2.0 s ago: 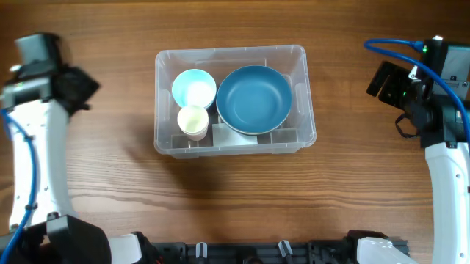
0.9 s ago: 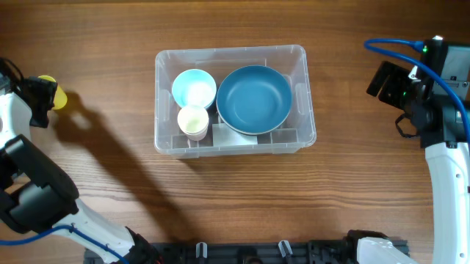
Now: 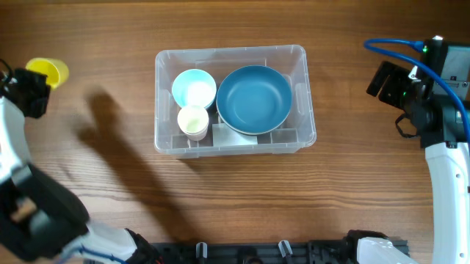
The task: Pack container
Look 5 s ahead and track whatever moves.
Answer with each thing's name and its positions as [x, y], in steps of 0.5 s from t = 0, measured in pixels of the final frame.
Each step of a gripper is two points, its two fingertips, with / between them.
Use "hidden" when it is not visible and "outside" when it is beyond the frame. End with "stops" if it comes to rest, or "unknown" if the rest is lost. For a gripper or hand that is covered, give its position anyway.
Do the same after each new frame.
yellow cup: [48, 73] [130, 75] [185, 97] [196, 108] [196, 115] [195, 120] stops
robot's left gripper: [49, 86]/[49, 86] [132, 81]/[132, 81] [183, 110]/[183, 110] [184, 113]/[184, 113] [182, 119]/[182, 118] [168, 118]/[188, 111] [81, 96]/[113, 69] [66, 99]/[97, 70] stops
robot's right gripper: [380, 76]/[423, 92] [380, 76]/[423, 92] [380, 76]/[423, 92] [380, 76]/[423, 92] [380, 76]/[423, 92] [380, 76]/[423, 92] [380, 76]/[423, 92] [380, 76]/[423, 92] [380, 76]/[423, 92] [398, 71]/[445, 90] [429, 142]/outside

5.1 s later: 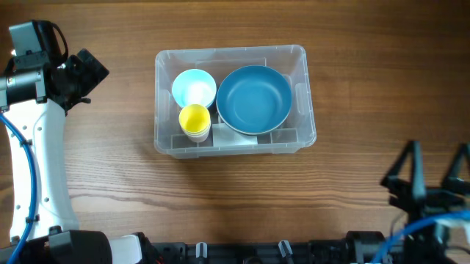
robot's left gripper: [66, 100]/[97, 71] [66, 100]/[97, 71] [66, 100]/[97, 71] [66, 100]/[97, 71] [66, 100]/[97, 71] [66, 100]/[97, 71] [66, 100]/[97, 71] [44, 99]/[78, 65] [12, 194]/[57, 170] [59, 214]/[97, 195] [94, 157]/[124, 141]
robot's right gripper: [416, 138]/[467, 142] [363, 124]/[404, 124] [351, 127]/[388, 128] [337, 133]/[375, 132] [334, 135]/[373, 133] stops

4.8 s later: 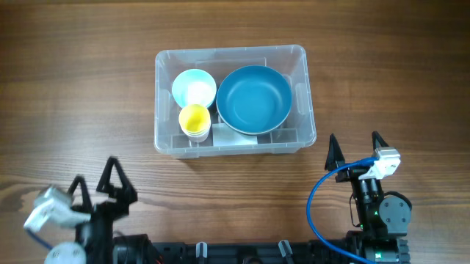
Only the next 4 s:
robot's left gripper: [81, 175]/[113, 157] [104, 144]/[135, 133] [114, 145]/[146, 136] [120, 142]/[157, 140] stops

